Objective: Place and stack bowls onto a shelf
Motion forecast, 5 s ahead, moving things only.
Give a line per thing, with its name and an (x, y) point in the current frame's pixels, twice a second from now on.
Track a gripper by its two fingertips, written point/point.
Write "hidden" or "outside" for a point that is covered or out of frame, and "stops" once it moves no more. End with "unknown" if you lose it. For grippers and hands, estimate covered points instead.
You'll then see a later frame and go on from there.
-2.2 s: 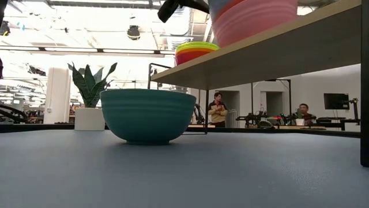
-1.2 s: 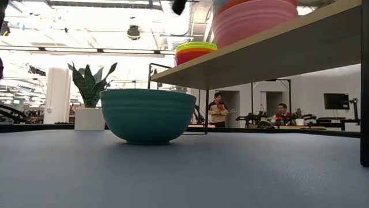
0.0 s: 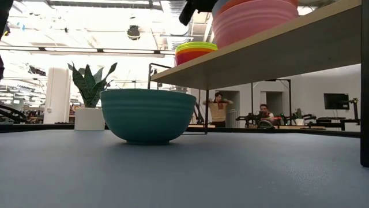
teal ribbed bowl: (148, 116) (148, 116) (148, 116) (148, 116) (148, 116) (148, 116) (148, 116) (148, 115) (148, 102) (155, 39) (159, 1)
robot's left gripper: (234, 12)/(234, 12) outside outside outside (99, 62)/(110, 56) (99, 66)/(116, 57) (105, 84)/(122, 74) (111, 111)/(129, 106) (113, 112)/(114, 111) (108, 93)/(108, 93) outside

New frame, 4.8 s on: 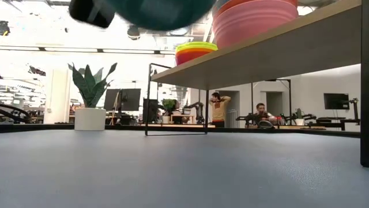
teal ribbed bowl: (159, 1) hidden hidden hidden hidden hidden (253, 1) (253, 3) stops
robot's left gripper: (127, 24)/(127, 24) outside outside outside (212, 5)/(212, 5) (217, 8)/(217, 8) (219, 6)/outside (222, 0)/outside outside outside outside

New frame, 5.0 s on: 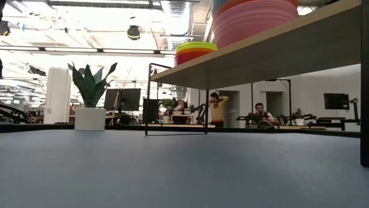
robot's left gripper: outside outside outside outside (96, 6)/outside (94, 20)/(89, 10) (93, 35)/(89, 25) (91, 56)/(88, 48) (83, 39)/(76, 29) (86, 48)/(80, 39) (88, 48)/(82, 42)
robot's right gripper: (327, 18)/(326, 35) outside/(323, 14) outside outside/(330, 8) (315, 25)/(309, 42) (296, 42)/(294, 56) (285, 71)/(286, 82) (282, 77)/(282, 87) (283, 77)/(282, 87) (282, 82)/(281, 92) (281, 87)/(281, 97)

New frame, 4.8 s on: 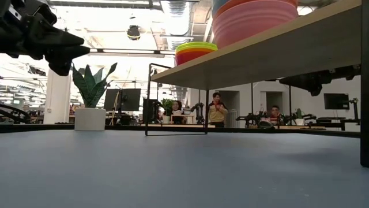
robot's left gripper: (88, 49)/(82, 42) (90, 48)/(85, 42) (75, 31)/(64, 23) (76, 40)/(65, 31) stops
robot's right gripper: (281, 88)/(281, 97) (280, 76)/(279, 86) (289, 77)/(281, 86) stops

